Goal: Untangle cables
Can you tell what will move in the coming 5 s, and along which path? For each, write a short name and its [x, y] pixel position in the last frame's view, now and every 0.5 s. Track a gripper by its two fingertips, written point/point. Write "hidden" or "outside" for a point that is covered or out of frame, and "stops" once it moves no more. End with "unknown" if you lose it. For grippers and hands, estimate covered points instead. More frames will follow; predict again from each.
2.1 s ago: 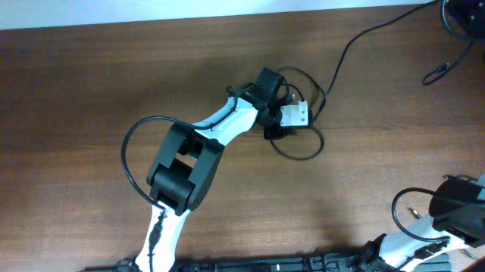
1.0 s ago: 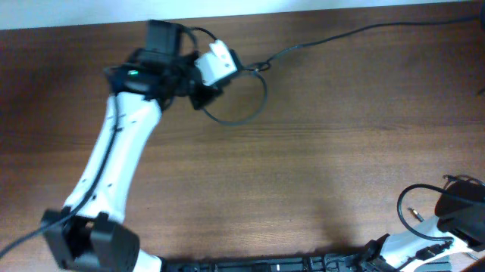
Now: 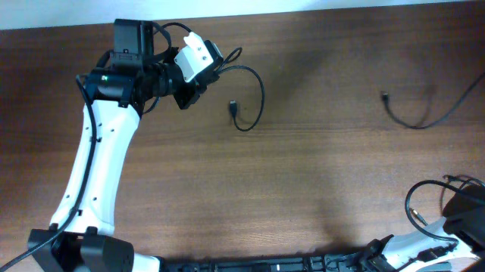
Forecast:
short black cable: [242, 89] [242, 89] [242, 89] [249, 93] [264, 103] [275, 111] [278, 111] [283, 102] [323, 76] [401, 39] [457, 52]
long black cable: [433, 110] [462, 121] [453, 119] [448, 119] stops
robot's left gripper: [217, 76]/[217, 76] [217, 76]/[217, 76] [217, 76]/[217, 76] [229, 80]/[229, 80] [249, 92]/[249, 92] [248, 100]/[248, 100] [253, 94]/[253, 94] [247, 76]/[255, 98] [240, 68]/[256, 106] stops
robot's right gripper: outside outside outside [443, 66]/[457, 71] [327, 71]/[332, 55] [273, 97]/[267, 73] [257, 103]/[252, 87] [257, 96]/[257, 95] [319, 17]/[319, 17] outside outside

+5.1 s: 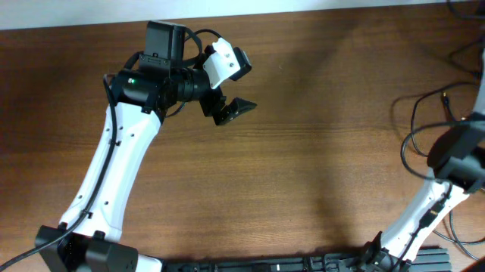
short black cable: [468, 54] [449, 72] [449, 76] stops
robot's left gripper: [239, 68]/[255, 105] [239, 68]/[255, 105] [239, 68]/[255, 105] [239, 68]/[255, 105] [239, 68]/[255, 105] [239, 68]/[255, 105] [222, 90]/[241, 126] [206, 111]/[224, 155] [209, 128]/[228, 164] [204, 144]/[227, 171] [200, 157]/[226, 183]
robot's right gripper: outside [420, 44]/[455, 50] outside [329, 43]/[365, 35] [301, 59]/[335, 46] stops

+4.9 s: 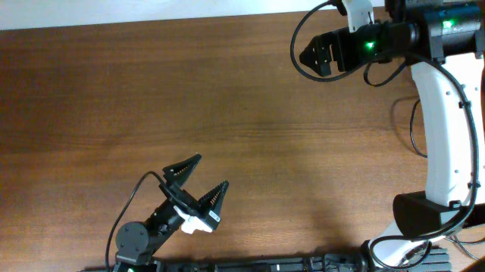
robot's left gripper: [201, 156]/[226, 182] [199, 163]/[224, 191] [161, 157]/[200, 168] [141, 158]/[180, 158] [126, 163]/[164, 156] [127, 161]/[168, 158] stops
robot's right gripper: [301, 59]/[335, 47] [301, 59]/[335, 47] [301, 59]/[335, 47] [301, 59]/[335, 47] [301, 59]/[335, 47] [301, 59]/[335, 47] [301, 59]/[335, 47] [301, 59]/[335, 47] [301, 59]/[335, 47] [300, 66]/[334, 51] [300, 102]/[333, 80]

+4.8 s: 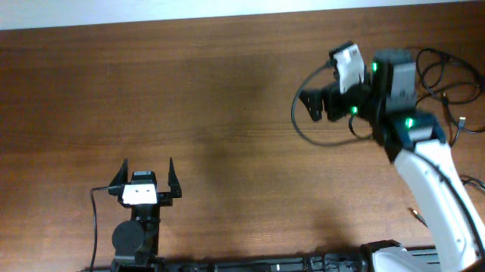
robot's right gripper: [299, 95]/[331, 77] [308, 114]/[347, 86] [316, 147]/[357, 122] [318, 156]/[358, 135] [326, 155]/[365, 142] [340, 148]/[381, 144] stops

